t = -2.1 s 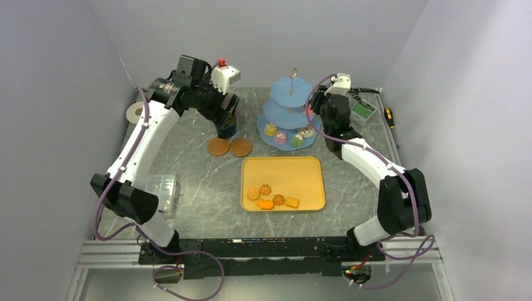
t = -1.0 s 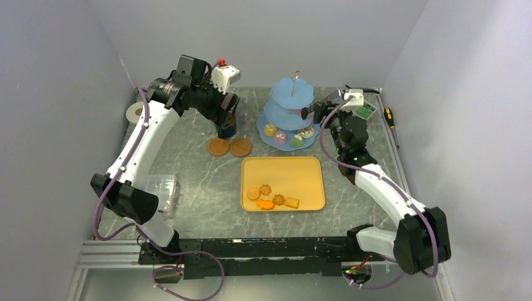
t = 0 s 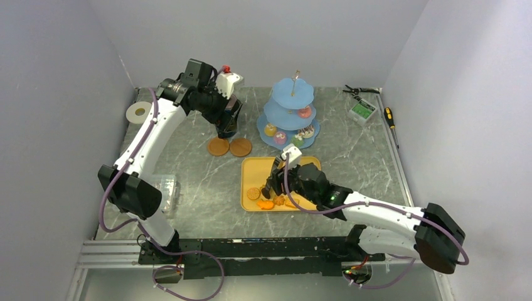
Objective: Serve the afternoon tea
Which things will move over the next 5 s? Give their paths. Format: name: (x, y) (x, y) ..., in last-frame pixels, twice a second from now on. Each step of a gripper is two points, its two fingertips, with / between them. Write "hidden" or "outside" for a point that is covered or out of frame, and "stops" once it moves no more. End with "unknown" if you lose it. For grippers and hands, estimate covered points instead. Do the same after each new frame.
robot's left gripper: (220, 116)/(236, 129) (218, 117)/(235, 130) (218, 117)/(235, 130) (217, 116)/(234, 129) (227, 112)/(243, 126) (244, 114)/(259, 130) (247, 120)/(262, 136) (230, 113)/(247, 129) (223, 113)/(240, 128) stops
robot's right gripper: (268, 178)/(278, 171) (262, 180)/(272, 172) (261, 178)/(269, 171) (278, 132)/(287, 128) (265, 143)/(271, 138) (254, 155)/(259, 150) (250, 150)/(256, 144) (247, 170)/(254, 162) (244, 180)/(252, 169) (244, 182)/(253, 171) (244, 186)/(252, 175)

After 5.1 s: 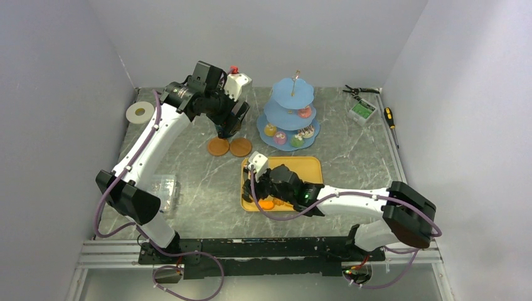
round orange biscuit: hidden hidden (272, 144) hidden hidden hidden (294, 121) stops
robot's right gripper: (243, 187)/(251, 176) (245, 186)/(251, 177) (272, 129)/(281, 123) (293, 111)/(303, 107) (293, 108)/(303, 105) (293, 110)/(306, 108) (298, 114)/(312, 111) (274, 161)/(287, 154) (276, 183)/(288, 176) (280, 188)/(292, 181) (274, 189)/(285, 181)

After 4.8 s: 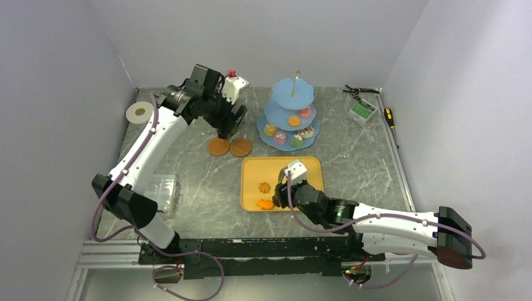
robot's right gripper: (276, 189)/(288, 181) (273, 187)/(283, 181) (275, 175)/(284, 169) (287, 121)/(298, 117) (279, 115)/(289, 111) (276, 110)/(286, 106) (277, 110)/(290, 106) (282, 119)/(297, 114) (286, 152)/(299, 146) (285, 179)/(297, 173) (286, 187)/(299, 181)

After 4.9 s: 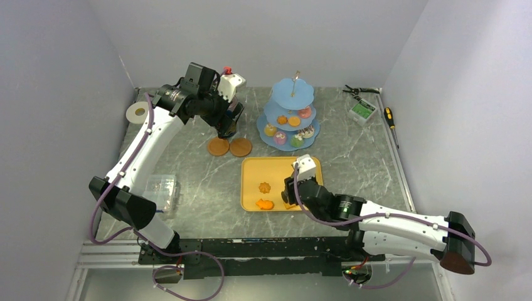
rectangular orange biscuit: (290, 204) (290, 204) (290, 204) hidden hidden hidden (301, 110) hidden hidden hidden (300, 97)
robot's right gripper: (286, 186)/(299, 180) (286, 186)/(300, 181) (286, 186)/(301, 182) (285, 189)/(300, 184) (289, 188)/(300, 185) (287, 143)/(298, 140) (305, 90)/(317, 87) (307, 81)/(318, 77) (299, 84)/(312, 78) (301, 82)/(317, 75) (271, 137)/(284, 127)

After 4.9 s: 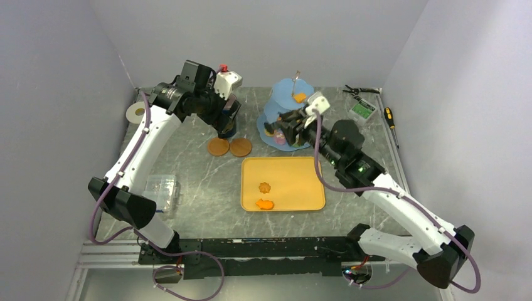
flower-shaped cookie: (264, 188) (264, 188) (264, 188) (264, 188) hidden hidden (239, 166) stops
robot's left gripper: (213, 112)/(232, 127) (213, 112)/(231, 126) (213, 112)/(231, 126) (213, 112)/(231, 126) (213, 112)/(231, 126) (213, 112)/(231, 126) (213, 112)/(231, 126) (213, 117)/(231, 131) (215, 124)/(232, 138) stops
robot's right gripper: (278, 122)/(291, 111) (266, 173)/(277, 163) (261, 176)/(272, 166) (260, 179)/(271, 169) (260, 179)/(270, 170) (260, 179)/(269, 172) (256, 148)/(265, 141) (257, 137)/(264, 131) (255, 168)/(262, 161) (261, 187)/(269, 178) (261, 192)/(270, 182)

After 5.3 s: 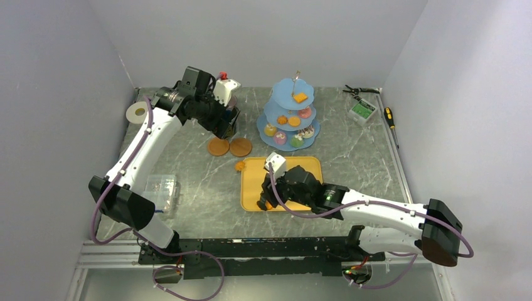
orange fish-shaped pastry: (267, 205) (271, 197) (270, 131) hidden hidden hidden hidden (285, 91) stops
robot's left gripper: (215, 121)/(232, 135) (215, 121)/(232, 134) (215, 120)/(232, 133) (215, 120)/(232, 133) (215, 119)/(232, 133) (214, 119)/(232, 133) (212, 119)/(230, 132) (195, 113)/(215, 123) stops
robot's right gripper: (261, 194)/(270, 184) (267, 186)/(272, 179) (274, 117)/(283, 112) (275, 90)/(283, 86) (278, 81)/(286, 77) (275, 83)/(289, 77) (261, 90)/(276, 81) (240, 140)/(252, 130) (231, 163)/(241, 153) (230, 166)/(239, 155) (226, 164)/(236, 153)

